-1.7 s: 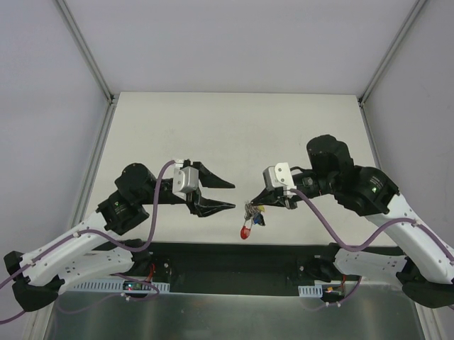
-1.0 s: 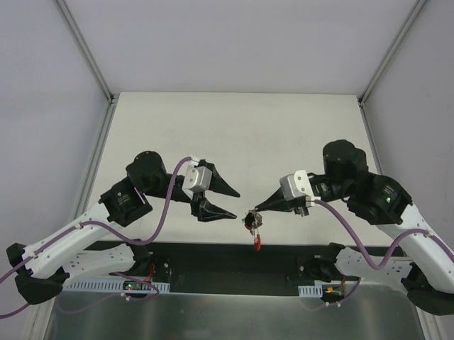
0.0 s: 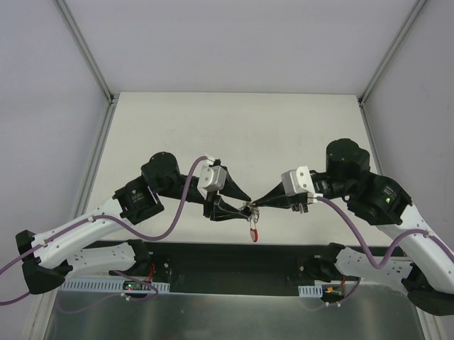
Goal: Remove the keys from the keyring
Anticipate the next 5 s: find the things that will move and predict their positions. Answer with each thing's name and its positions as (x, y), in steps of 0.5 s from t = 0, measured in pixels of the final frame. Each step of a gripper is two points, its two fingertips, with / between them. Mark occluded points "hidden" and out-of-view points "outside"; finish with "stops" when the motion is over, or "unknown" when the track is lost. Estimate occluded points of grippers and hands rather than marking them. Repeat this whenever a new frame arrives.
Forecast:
robot's left gripper: (251, 200)/(250, 214) (246, 193)/(246, 205) (246, 193)/(245, 207) (249, 199)/(248, 213) (253, 205)/(250, 219) (253, 210)/(251, 220) (252, 215)/(252, 215) (250, 212)/(250, 212) (248, 212)/(248, 212) (252, 205)/(250, 218) (257, 207)/(256, 215)

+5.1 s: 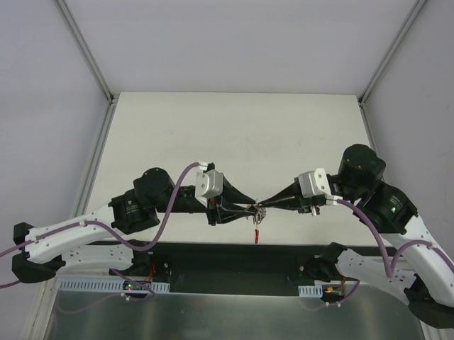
robot's left gripper: (256, 202)/(256, 209) (257, 200)/(258, 209) (258, 203)/(258, 203) (253, 198)/(254, 205) (254, 200)/(254, 205) (253, 199)/(256, 210) (252, 193)/(255, 205) (256, 196)/(257, 201) (255, 199)/(255, 199) (254, 199)/(255, 202) (255, 198)/(257, 204)

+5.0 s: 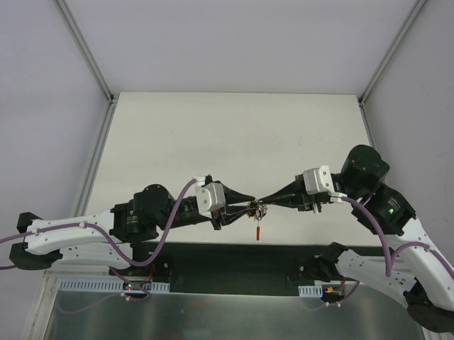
keyring with keys and red tag: (258, 215) (256, 215) (257, 220) (259, 224) (262, 229) (263, 229) (264, 229) (270, 226) (267, 223) stops
robot's left gripper: (255, 198)/(257, 204) (253, 201)/(253, 201) (251, 201)/(251, 203) (256, 210)/(257, 227) (253, 206)/(255, 224) (261, 214)/(261, 229) (263, 215)/(263, 225) (265, 218)/(265, 219) (259, 217)/(259, 217) (255, 214)/(255, 214) (253, 210)/(253, 210)
robot's right gripper: (259, 201)/(259, 201) (259, 202)/(259, 202) (262, 206)/(262, 206) (264, 210)/(264, 210) (266, 214)/(266, 214) stops

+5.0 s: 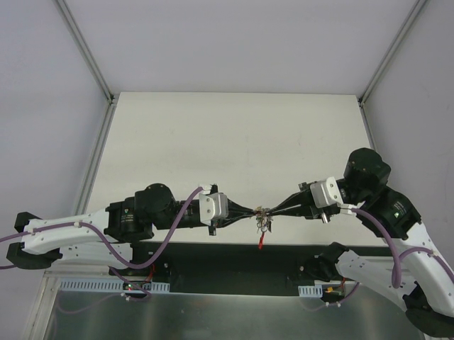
keyring with keys and red tag: (263, 223) (262, 222) (264, 222) (266, 222) (270, 217) (272, 212) (275, 211) (277, 209) (278, 206) (280, 202) (279, 199)
robot's left gripper: (253, 210)/(253, 210) (253, 209)/(253, 209) (254, 212)/(254, 212) (256, 210)/(256, 210) (260, 207)/(260, 207) (262, 206)/(262, 206) (267, 206)/(267, 206) (270, 207)/(270, 207) (271, 205)/(271, 205) (273, 201)/(273, 201) (277, 199)/(277, 199)
robot's right gripper: (266, 214)/(266, 214) (266, 214)/(266, 214) (268, 212)/(268, 212) (270, 213)/(270, 213) (276, 205)/(276, 205) (276, 195)/(276, 195) (276, 191)/(276, 191) (274, 187)/(274, 187) (274, 184)/(274, 184) (274, 178)/(274, 178) (275, 176)/(275, 176)

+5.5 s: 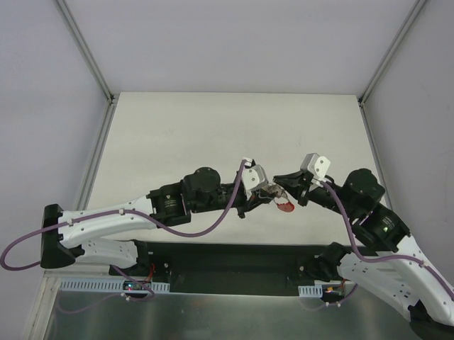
keyring with keys and red tag: (278, 197) (277, 200) (272, 201) (269, 202) (267, 205) (265, 209) (262, 210) (261, 209) (260, 208) (258, 208) (253, 210)
robot's left gripper: (273, 199)/(273, 199) (267, 198)/(267, 198) (260, 195)/(260, 195) (256, 194)/(256, 194) (253, 198)/(253, 198) (253, 198)/(253, 198) (255, 199)/(255, 199) (254, 196)/(254, 196) (255, 197)/(255, 197) (255, 196)/(255, 196) (255, 192)/(255, 192)
robot's right gripper: (273, 176)/(273, 176) (271, 178)/(271, 178) (269, 178)/(269, 178) (267, 180)/(267, 180) (266, 189)/(266, 189) (266, 195)/(266, 195) (265, 198)/(265, 198) (263, 198)/(263, 198) (263, 196)/(263, 196) (261, 198)/(261, 198) (257, 201)/(257, 201)

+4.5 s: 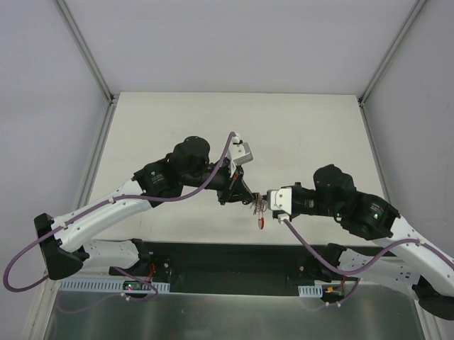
keyring with keys and red tag: (259, 208) (253, 210) (252, 210) (252, 209) (252, 209) (250, 213) (248, 213) (247, 218) (247, 222) (251, 226) (255, 231)
robot's left gripper: (255, 196)/(255, 196) (255, 193)/(255, 193) (256, 189)/(256, 189) (259, 189)/(259, 189) (259, 190)/(259, 190) (259, 193)/(259, 193) (258, 192)/(258, 192) (257, 188)/(257, 188) (249, 181)/(252, 188) (237, 195)/(237, 208) (249, 205)/(248, 223)
robot's right gripper: (262, 197)/(262, 197) (257, 201)/(257, 201) (257, 200)/(257, 200) (257, 201)/(257, 201) (256, 202)/(256, 202) (254, 207)/(254, 207) (251, 208)/(251, 208) (246, 206)/(246, 206) (250, 209)/(250, 209) (255, 213)/(255, 213) (256, 218)/(256, 218)

